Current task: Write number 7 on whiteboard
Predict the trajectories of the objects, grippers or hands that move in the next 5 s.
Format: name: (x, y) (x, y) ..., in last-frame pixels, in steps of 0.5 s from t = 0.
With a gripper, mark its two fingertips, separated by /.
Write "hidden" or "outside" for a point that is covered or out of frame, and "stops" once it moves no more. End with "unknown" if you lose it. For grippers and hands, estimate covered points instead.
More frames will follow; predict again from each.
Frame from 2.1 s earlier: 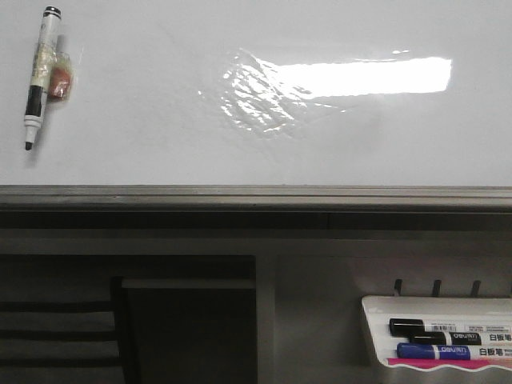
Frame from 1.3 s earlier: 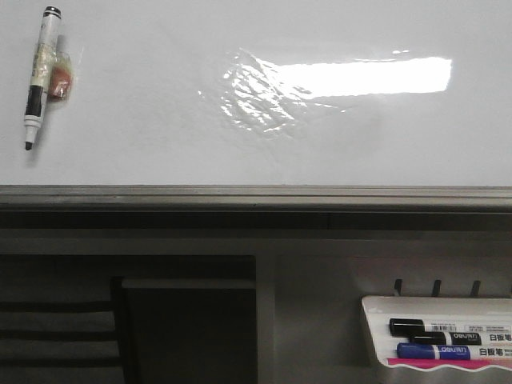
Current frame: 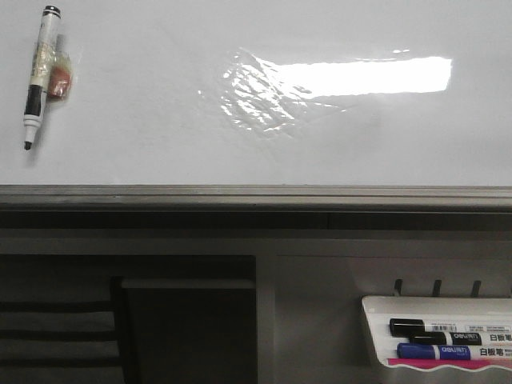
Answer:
black whiteboard marker with taped red magnet: (42, 78) (42, 78) (42, 78) (42, 78) (42, 78) (42, 78) (43, 78) (45, 78) (34, 73) (24, 79) (114, 100)
left gripper: outside outside outside outside outside (51, 81)/(37, 19) (57, 93)/(49, 36) (66, 112)/(70, 64) (43, 114)/(42, 48) outside (74, 167)/(73, 117)

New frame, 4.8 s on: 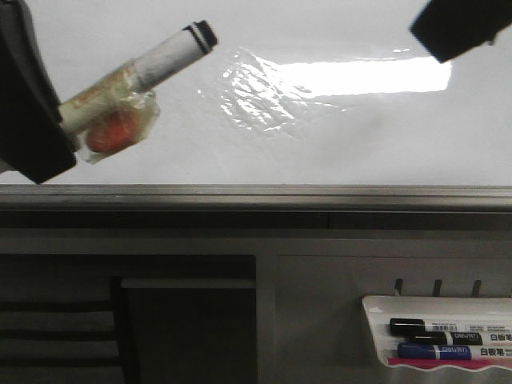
black whiteboard marker with taped red magnet: (100, 104) (136, 94) (139, 93) (152, 95) (235, 85) (413, 52) (374, 26) (298, 55) (308, 85) (317, 114) (327, 125)
left gripper: (58, 170)/(56, 120) (98, 163)/(98, 112) (101, 161)/(102, 108) (105, 146)/(110, 96) (109, 131)/(117, 85) outside outside outside outside outside outside
right gripper: (426, 46)/(456, 34) (202, 90)/(220, 68) (172, 91)/(191, 74) (169, 93)/(187, 78) (252, 80)/(270, 70) (434, 43)/(452, 44) (393, 14)/(413, 18) (305, 41)/(326, 47) (314, 71)/(336, 76) (323, 101)/(346, 105) (330, 125)/(354, 128)

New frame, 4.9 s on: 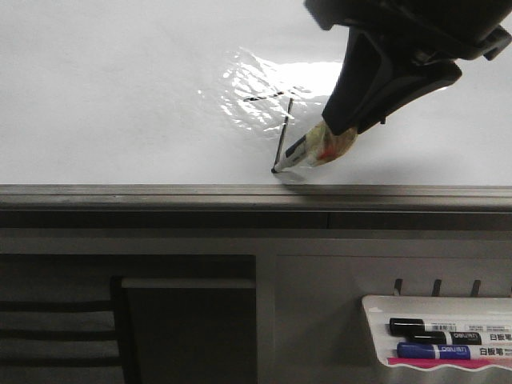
black whiteboard marker with taped red magnet: (324, 138) (340, 75) (355, 13) (357, 0) (335, 15) (302, 37) (284, 46) (282, 46) (281, 47) (154, 21) (58, 2)
left gripper: outside outside outside outside outside (181, 26)/(174, 0) (209, 91)/(203, 52) (243, 128)/(238, 76) (248, 119)/(246, 71) (137, 73)/(131, 32) (54, 40)/(45, 3)
right gripper: (330, 125)/(354, 128) outside outside outside (352, 12)/(368, 3) (329, 29)/(344, 18) (312, 40)/(327, 26) (311, 39)/(326, 26) (310, 40)/(324, 26) outside outside

